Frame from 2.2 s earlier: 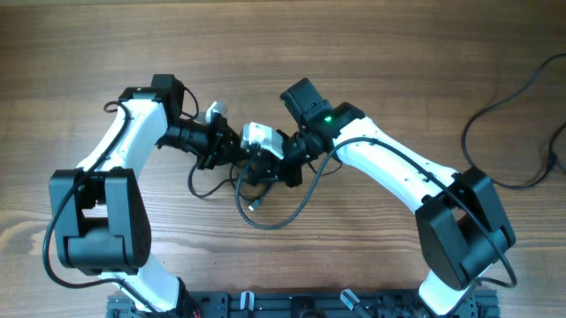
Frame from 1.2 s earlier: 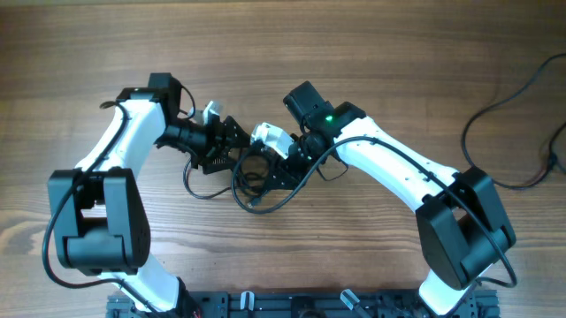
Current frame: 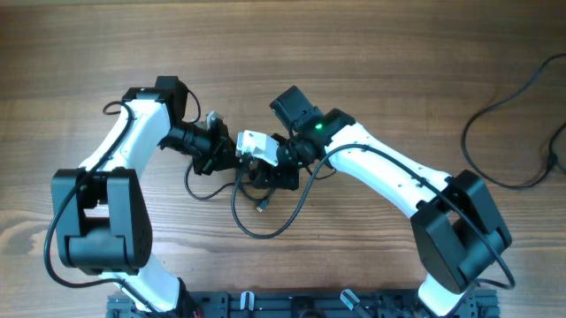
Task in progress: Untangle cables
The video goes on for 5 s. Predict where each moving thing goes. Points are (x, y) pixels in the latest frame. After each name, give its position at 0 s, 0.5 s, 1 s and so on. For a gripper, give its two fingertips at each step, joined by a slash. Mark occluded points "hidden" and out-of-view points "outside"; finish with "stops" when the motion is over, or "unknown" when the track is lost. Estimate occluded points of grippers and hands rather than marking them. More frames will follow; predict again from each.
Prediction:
black cable with gold plug: (237, 182) (237, 182) (237, 179) (237, 177) (237, 175) (237, 173) (237, 172) (237, 171) (238, 170) (241, 170) (247, 167)
black cable with dark plugs: (252, 177) (252, 177) (253, 169) (251, 168) (249, 168) (248, 167) (248, 166) (248, 166) (249, 165) (253, 164) (259, 162)
robot's left gripper: (249, 163)/(250, 161) (248, 162)/(250, 159) (243, 161)/(248, 154) (227, 161)/(244, 140) (218, 151)/(220, 138) (221, 158)/(222, 154) (197, 146)/(197, 143) (187, 123)/(191, 129) (213, 122)/(228, 117) (243, 145)/(256, 147) (250, 140)/(262, 142)
robot's right gripper: (255, 185)/(256, 176) (259, 184)/(259, 183) (265, 170)/(265, 170) (258, 155)/(258, 155) (262, 140)/(263, 140) (257, 143)/(257, 143) (259, 139)/(260, 140) (260, 138)/(261, 138) (261, 136)/(262, 136) (264, 133)/(264, 134) (265, 131)/(266, 132)

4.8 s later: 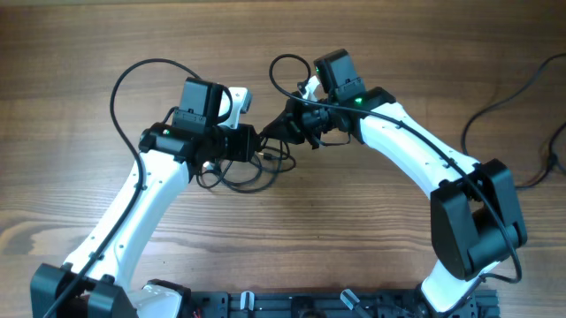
black cable with gold plug: (243, 170) (252, 164) (253, 166) (262, 169) (268, 172) (270, 170) (273, 165) (264, 161) (264, 160) (265, 158) (266, 156)
black cable with dark plugs: (256, 163) (264, 161) (261, 161) (269, 164) (274, 168) (275, 166) (277, 161) (271, 157) stops
robot's left gripper: (247, 140)/(259, 141) (260, 144)/(261, 144) (235, 152)/(235, 152) (255, 156)/(255, 156) (262, 157)/(263, 157) (265, 157)/(265, 157) (255, 157)/(270, 165) (237, 138)/(246, 141) (254, 143)/(261, 146) (263, 144)/(263, 144) (262, 144)/(262, 144)
robot's right gripper: (265, 132)/(265, 133) (265, 131)/(265, 132) (267, 131)/(267, 131) (269, 135)/(275, 141) (265, 139)/(268, 142) (263, 145)/(264, 145) (265, 140)/(266, 140) (261, 139)/(262, 139) (260, 137)/(260, 138) (260, 135)/(261, 135) (258, 132)/(262, 134)

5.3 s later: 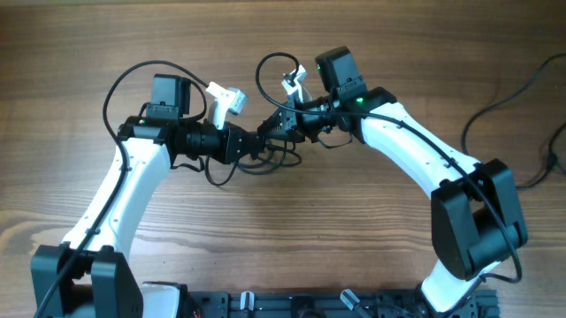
black cable with gold plug: (267, 155) (265, 153) (264, 150) (266, 145) (272, 147) (272, 152) (270, 153) (251, 149) (239, 146) (240, 146) (215, 134)
black cable with dark plugs: (272, 152) (270, 150) (270, 147) (273, 143) (276, 145) (275, 148) (274, 148) (255, 144) (242, 142) (242, 142) (270, 136)
robot's left gripper: (260, 143)/(260, 143) (247, 142)/(247, 142) (232, 142)/(232, 142) (234, 142)/(250, 146) (260, 135)/(268, 143) (262, 137)/(262, 137) (241, 140)/(241, 140) (221, 144)/(222, 144) (209, 144)/(209, 144) (210, 144)/(211, 144) (213, 142)/(213, 142)
robot's right gripper: (260, 132)/(261, 132) (262, 134)/(262, 134) (268, 130)/(268, 130) (272, 129)/(272, 129) (273, 129)/(273, 130) (274, 131)/(274, 131) (286, 126)/(287, 126) (333, 123)/(333, 124) (299, 143)/(316, 147) (265, 149)/(290, 146) (299, 148)/(299, 148)

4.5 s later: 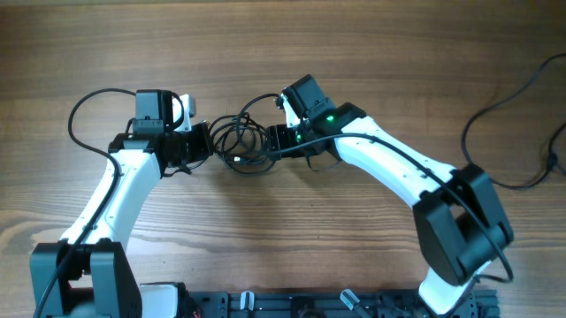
black cable with gold plug: (240, 146) (215, 134) (256, 125) (344, 123) (345, 121) (338, 122) (330, 123) (259, 121) (146, 103) (76, 113) (101, 143)
black cable with dark plugs: (242, 142) (270, 136) (320, 122) (362, 104) (349, 98) (342, 101) (335, 103) (310, 115) (307, 123) (357, 118) (391, 99)
robot's left gripper: (210, 144)/(211, 144) (213, 142)/(213, 142) (75, 144)/(75, 143) (139, 131)/(139, 131) (265, 133)/(291, 127) (291, 133)/(311, 128) (298, 116)/(299, 116) (221, 129)/(221, 129) (42, 116)/(42, 116) (18, 135)/(18, 135) (48, 138)/(48, 138)
robot's right gripper: (265, 149)/(290, 146) (299, 148)/(299, 148) (397, 127)/(397, 128) (415, 127)/(415, 128) (375, 126)/(375, 126) (367, 127)/(367, 127) (364, 127)/(364, 127) (364, 127)/(364, 128) (370, 128)/(370, 128) (408, 132)/(408, 132) (434, 134)/(434, 134)

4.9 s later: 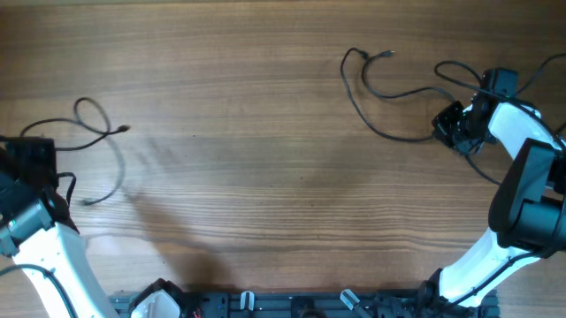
black cable with gold plug: (84, 142) (212, 149) (267, 159) (271, 162) (271, 162) (271, 162) (271, 162) (294, 152) (321, 140) (368, 126) (401, 135)
black cable with dark plugs: (392, 99) (388, 102) (387, 102) (389, 101) (399, 92) (413, 78) (422, 70) stops
robot's left gripper: (37, 142)/(37, 142) (196, 121)/(196, 121) (253, 135)/(275, 127) (224, 144)/(258, 130) (216, 149)/(251, 134) stops
robot's right gripper: (434, 134)/(435, 135) (419, 127)/(440, 146) (373, 120)/(404, 127) (311, 115)/(325, 113) (360, 112)/(361, 112) (411, 106)/(416, 111) (310, 140)/(311, 141) (277, 156)/(277, 156) (300, 143)/(300, 143) (390, 124)/(394, 128) (427, 144)/(442, 155)

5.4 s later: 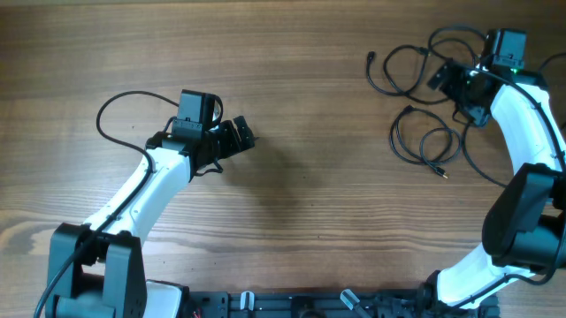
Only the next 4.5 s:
robot's right gripper: (434, 80)/(465, 106) (435, 75)/(466, 101) (435, 74)/(467, 100) (425, 72)/(457, 97) (410, 33)/(451, 53) (432, 30)/(477, 49) (413, 32)/(455, 52) (386, 57)/(423, 76) (380, 68)/(416, 86) (415, 31)/(457, 51)

